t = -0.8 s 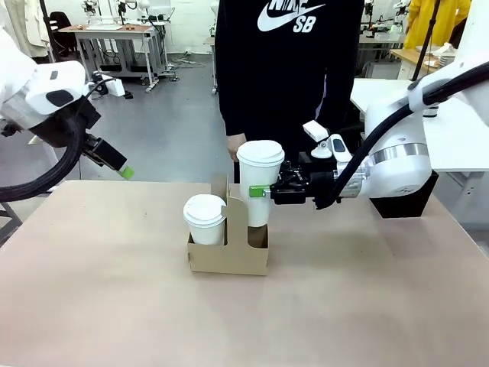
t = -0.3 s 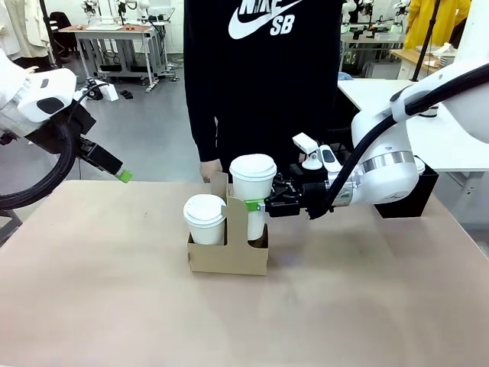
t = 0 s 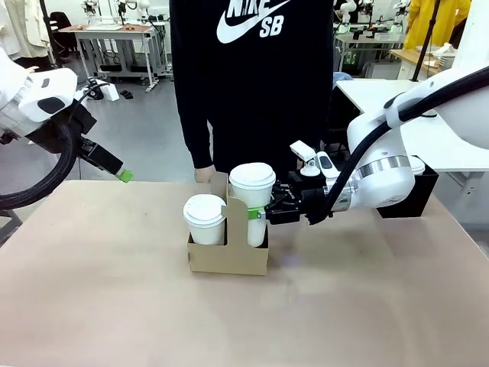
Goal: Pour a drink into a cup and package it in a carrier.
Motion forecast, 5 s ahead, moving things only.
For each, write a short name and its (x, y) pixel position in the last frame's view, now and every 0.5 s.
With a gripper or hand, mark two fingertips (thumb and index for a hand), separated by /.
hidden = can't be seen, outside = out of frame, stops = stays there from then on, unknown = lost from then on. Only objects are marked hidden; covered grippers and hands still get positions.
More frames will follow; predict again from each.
white lidded paper cup: (252, 205) (251, 219) (253, 227) (254, 230) (254, 230) (254, 230) (254, 230) (254, 230) (254, 230) (254, 230) (261, 211)
white lidded paper cup: (207, 229) (207, 229) (208, 229) (208, 229) (208, 229) (208, 229) (208, 229) (208, 229) (208, 229) (208, 229) (217, 209)
brown cardboard cup carrier: (228, 232) (228, 232) (229, 233) (229, 233) (229, 233) (229, 233) (229, 233) (229, 233) (229, 233) (229, 233) (237, 215)
hand on the left: (213, 184)/(206, 190) (208, 189)/(200, 194) (220, 186)/(212, 191) (231, 182)/(223, 187) (235, 180)/(229, 185) (236, 180)/(230, 185) (237, 181)/(231, 185) (238, 181)/(232, 186) (241, 179)/(236, 185) (243, 181)/(223, 188) (244, 169)/(231, 174)
hand on the right: outside (307, 174)/(312, 180) (313, 173)/(318, 180) outside outside outside (322, 181)/(327, 184) (321, 181)/(327, 184) (319, 181)/(325, 184) (316, 176)/(319, 179) (306, 156)/(308, 161)
robot's right gripper: (238, 198)/(244, 214) (238, 213)/(246, 229) (238, 223)/(249, 241) (245, 214)/(257, 235) (263, 201)/(274, 223) (300, 194)/(301, 213) (368, 192)/(353, 206) (376, 188)/(359, 201) stops

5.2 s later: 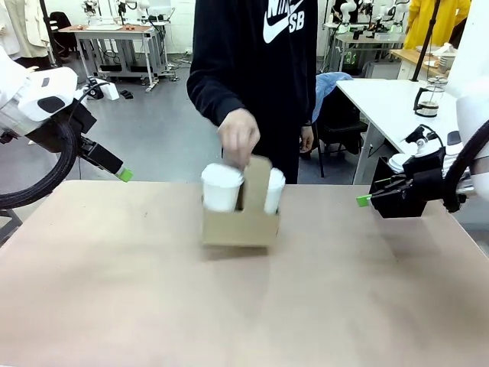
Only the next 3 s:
white lidded paper cup: (264, 201) (336, 125) (439, 99) hidden hidden hidden hidden
white lidded paper cup: (222, 200) (328, 129) (409, 100) (435, 103) stops
brown cardboard cup carrier: (241, 206) (329, 128) (423, 102) (442, 104) stops
hand on the left: (245, 163)/(237, 166) (343, 89)/(336, 95) (442, 71)/(438, 76) (471, 75)/(466, 80) (458, 70)/(454, 80) outside outside
hand on the right: (302, 148)/(303, 152) outside outside outside outside (329, 159)/(335, 163) (342, 161)/(349, 164)

